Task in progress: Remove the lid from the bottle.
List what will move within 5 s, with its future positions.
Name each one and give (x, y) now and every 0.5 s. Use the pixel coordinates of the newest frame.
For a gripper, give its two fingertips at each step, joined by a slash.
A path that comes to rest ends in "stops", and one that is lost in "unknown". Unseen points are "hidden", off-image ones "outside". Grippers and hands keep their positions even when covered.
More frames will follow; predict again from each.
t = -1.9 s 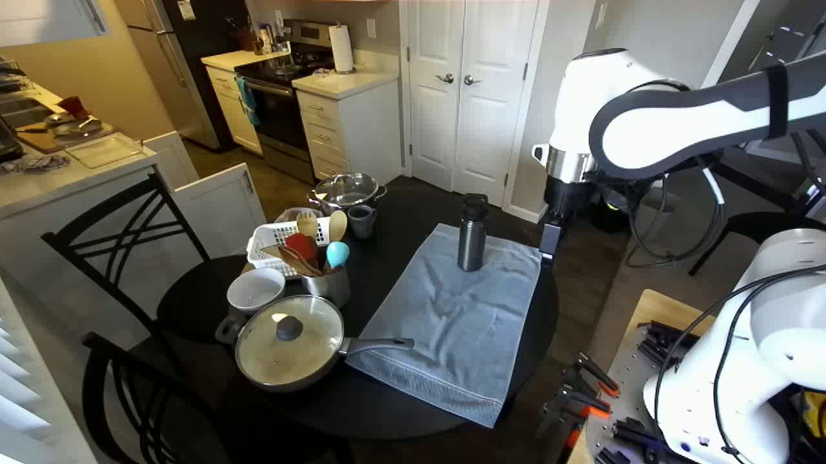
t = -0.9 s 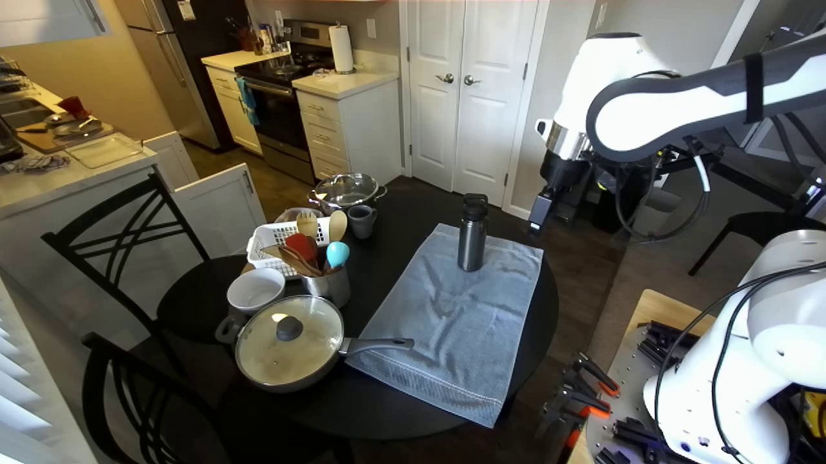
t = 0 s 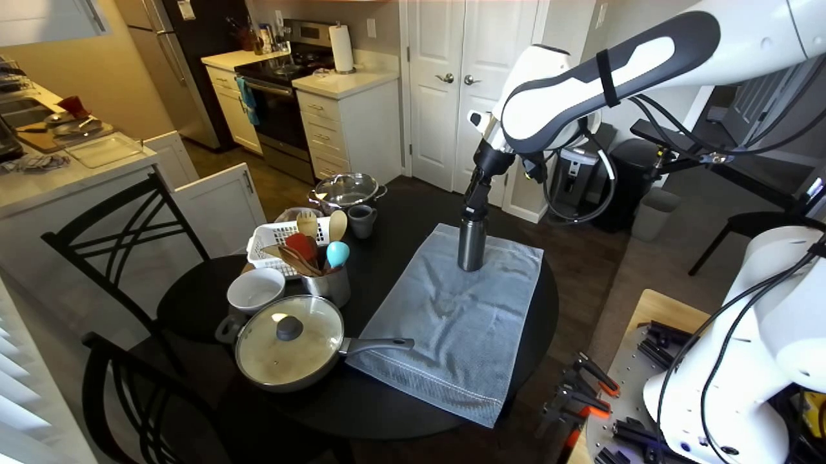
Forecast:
gripper: (469, 197)/(465, 217) (473, 197)/(468, 217) (484, 196)/(482, 215) (477, 193)/(476, 212) (487, 180)/(485, 199) (481, 183)/(475, 201) (476, 182)/(469, 198) (477, 185)/(470, 200) (475, 191)/(469, 206) (472, 194)/(469, 203) (472, 194)/(470, 198)

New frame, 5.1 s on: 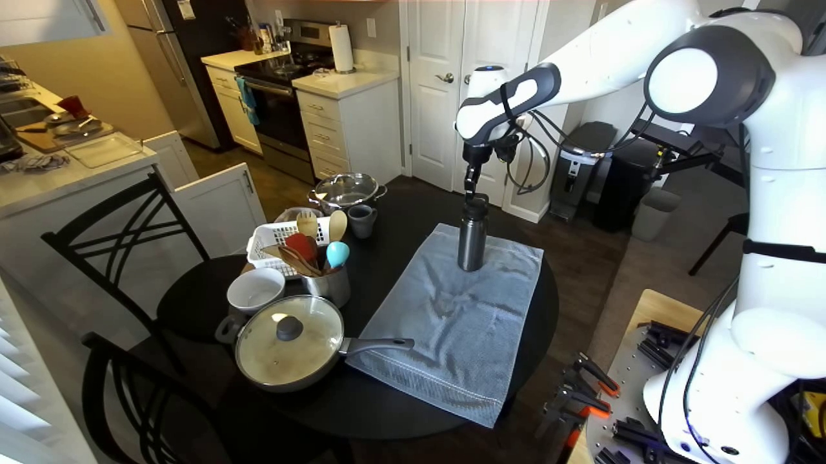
black bottle lid: (475, 206) (474, 191) (461, 152) (410, 167) (409, 223) (425, 256) (439, 278) (446, 293) (450, 302) (453, 307) (455, 312)
gripper: (471, 194)/(470, 198) (470, 180)/(468, 183) (457, 136)/(456, 141) (405, 150)/(405, 155) (404, 206)/(405, 211) (418, 242)/(419, 249) (436, 270)/(436, 276) (441, 279)/(441, 285) (446, 292)/(447, 298) (450, 298)/(451, 304) (449, 297)/(451, 307)

